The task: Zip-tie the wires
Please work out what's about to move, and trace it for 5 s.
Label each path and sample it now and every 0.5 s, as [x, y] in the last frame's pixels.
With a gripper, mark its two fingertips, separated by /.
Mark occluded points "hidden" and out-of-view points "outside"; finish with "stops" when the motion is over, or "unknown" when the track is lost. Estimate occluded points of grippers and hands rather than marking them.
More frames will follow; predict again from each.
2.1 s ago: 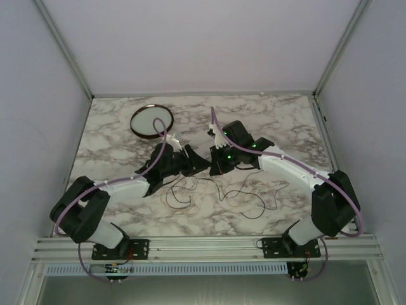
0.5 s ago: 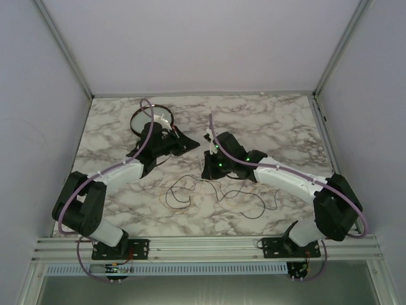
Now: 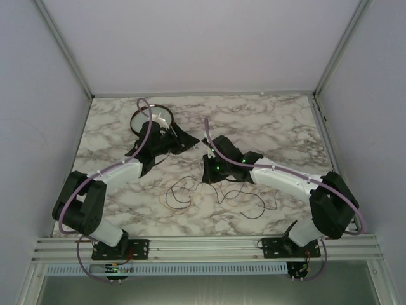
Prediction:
white zip tie: [200, 162] [200, 165] [200, 165] [200, 166] [200, 162] [200, 159] [196, 159] [194, 158] stops
robot's left gripper: [194, 143]/[199, 140] [187, 154]/[195, 149] [199, 173]/[205, 169] [204, 166]/[205, 166] [203, 156]/[204, 156] [201, 152]/[201, 152] [198, 153]/[198, 153] stops
robot's right gripper: [202, 181]/[203, 180] [202, 181]/[203, 181] [202, 182]/[203, 181] [202, 182]/[203, 181] [200, 178]/[201, 178] [198, 179]/[202, 178] [219, 167]/[224, 166] [221, 183]/[226, 181] [209, 185]/[213, 182] [200, 180]/[205, 176] [196, 181]/[201, 177]

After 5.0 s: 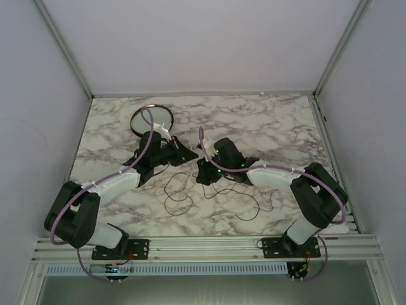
bundle of thin wires: [214, 194] [214, 195] [214, 195] [215, 195] [215, 195] [216, 192] [220, 189] [221, 184] [219, 181] [214, 179] [211, 177]
white zip tie: [192, 158] [192, 158] [192, 158] [192, 157] [191, 156] [190, 154] [189, 151] [188, 141] [186, 138] [182, 130] [176, 124]
robot's left gripper: [197, 155]/[197, 155] [197, 155]/[198, 154] [197, 154]/[197, 154] [196, 155]/[196, 155] [196, 154]/[196, 154] [193, 153]/[193, 153] [193, 151]/[193, 151] [193, 136]/[193, 136] [191, 139]/[191, 139] [186, 132]/[186, 132] [182, 128]/[183, 128]
robot's right gripper: [196, 181]/[201, 176] [196, 182]/[198, 181] [204, 181]/[204, 181] [213, 186]/[213, 186] [219, 183]/[219, 183] [237, 178]/[237, 178] [247, 176]/[247, 176] [245, 169]/[245, 169] [245, 169]/[245, 169] [235, 167]/[235, 167] [234, 167]/[234, 167]

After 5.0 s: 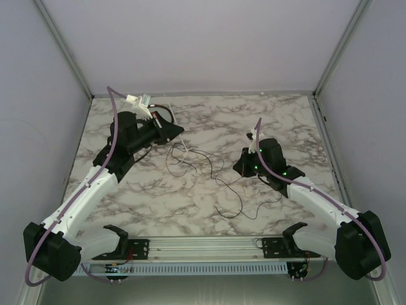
bundle of thin wires: [211, 177] [210, 179] [210, 180] [206, 180] [199, 180] stops
robot's right gripper: [234, 167]/[234, 167] [239, 167]/[239, 167] [239, 168]/[241, 168] [227, 147]/[234, 145] [195, 176]/[200, 168] [186, 170]/[193, 159] [184, 166]/[193, 155] [185, 160]/[186, 159] [199, 167]/[199, 167] [220, 172]/[221, 171] [228, 172]/[228, 172]

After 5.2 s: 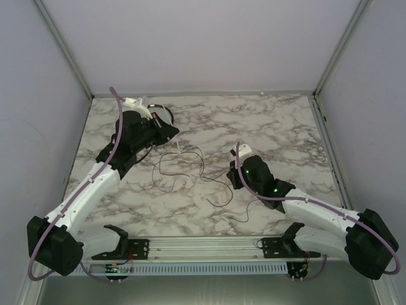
bundle of thin wires: [200, 179] [200, 178] [201, 178] [203, 179] [204, 179] [204, 178] [207, 177] [210, 177] [213, 177] [215, 178] [213, 181]
robot's right gripper: [227, 174]/[228, 174] [232, 173]/[232, 173] [226, 172]/[233, 169] [221, 152]/[231, 145] [214, 150]/[223, 143] [210, 148]/[210, 148] [224, 155]/[224, 155] [233, 157]/[234, 157] [243, 157]/[244, 157] [249, 156]/[249, 156] [239, 159]/[246, 157]

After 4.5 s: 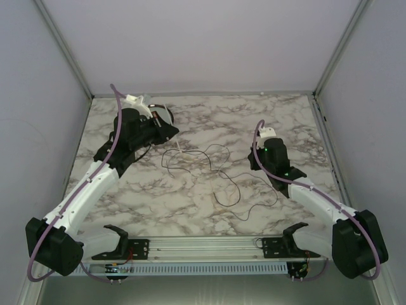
bundle of thin wires: [215, 178] [213, 181] [209, 182] [208, 182] [208, 182] [208, 183] [208, 184] [210, 184] [214, 182] [222, 176] [227, 176]
white zip tie: [173, 124] [173, 124] [173, 124] [173, 124] [173, 124] [173, 124] [174, 125] [180, 123] [192, 121] [207, 112] [212, 109]
robot's left gripper: [177, 129]/[178, 129] [177, 129]/[178, 129] [178, 129]/[178, 128] [178, 128]/[178, 128] [179, 129]/[179, 129] [179, 129]/[179, 129] [179, 126]/[179, 126] [180, 126]/[180, 126] [168, 121]/[182, 119] [169, 120]/[180, 127] [192, 130]/[199, 143]
robot's right gripper: [249, 156]/[249, 156] [239, 159]/[246, 157] [212, 147]/[218, 143] [181, 146]/[185, 141] [174, 148]/[176, 146] [173, 150]/[174, 149] [174, 151]/[175, 150] [176, 153]/[176, 152] [182, 153]/[182, 153] [203, 137]/[203, 137] [206, 140]/[206, 140]

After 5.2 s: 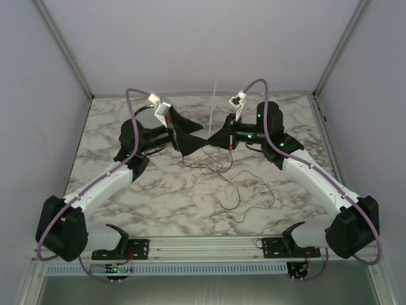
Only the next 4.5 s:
bundle of thin wires: [227, 177] [228, 178] [229, 180] [227, 180] [224, 179] [221, 179] [221, 175] [223, 169] [229, 167] [234, 172]
white zip tie: [213, 110] [212, 111] [212, 113] [215, 114] [219, 116] [223, 116] [225, 111] [221, 108] [213, 115] [209, 129]
robot's left gripper: [203, 127]/[209, 141] [213, 145]/[216, 157] [211, 155]/[212, 157] [203, 158]/[203, 158] [198, 154]/[198, 154] [199, 155]/[199, 155] [202, 150]/[202, 150] [198, 141]/[199, 141] [202, 144]/[202, 144] [202, 154]/[202, 154]
robot's right gripper: [207, 141]/[207, 141] [208, 141]/[208, 141] [211, 142]/[211, 141] [210, 145]/[210, 144] [211, 164]/[220, 150] [200, 156]/[211, 139] [201, 143]/[204, 139] [217, 132]/[217, 132] [244, 120]/[245, 119] [244, 135]/[245, 135]

